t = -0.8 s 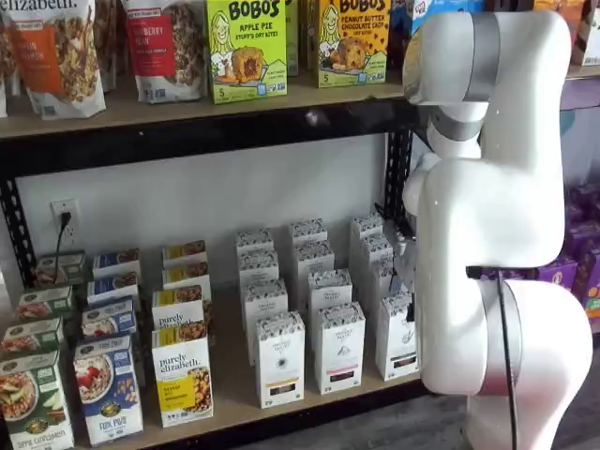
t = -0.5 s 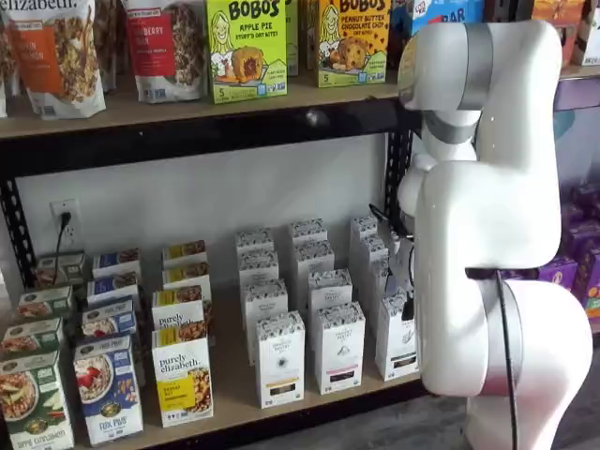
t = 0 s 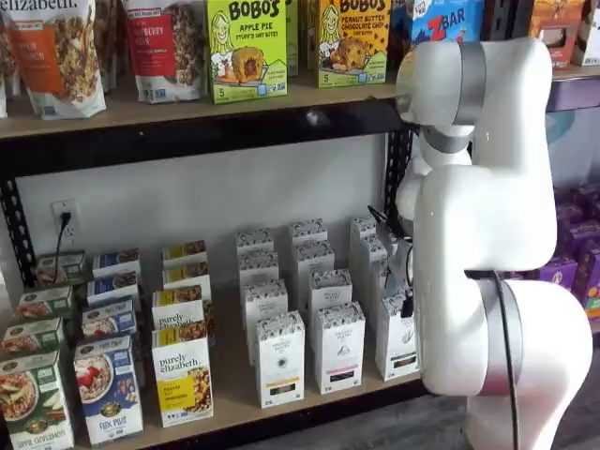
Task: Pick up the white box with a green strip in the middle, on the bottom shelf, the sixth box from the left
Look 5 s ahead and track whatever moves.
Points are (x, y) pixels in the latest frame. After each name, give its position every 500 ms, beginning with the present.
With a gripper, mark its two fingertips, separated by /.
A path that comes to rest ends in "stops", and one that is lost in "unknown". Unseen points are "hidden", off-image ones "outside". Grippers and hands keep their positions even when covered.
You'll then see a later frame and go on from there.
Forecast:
robot gripper: (405, 317)/(395, 291) (404, 322)/(394, 296) (403, 326)/(393, 301) (400, 331)/(392, 306) (399, 333)/(393, 312) (400, 333)/(395, 316) stops

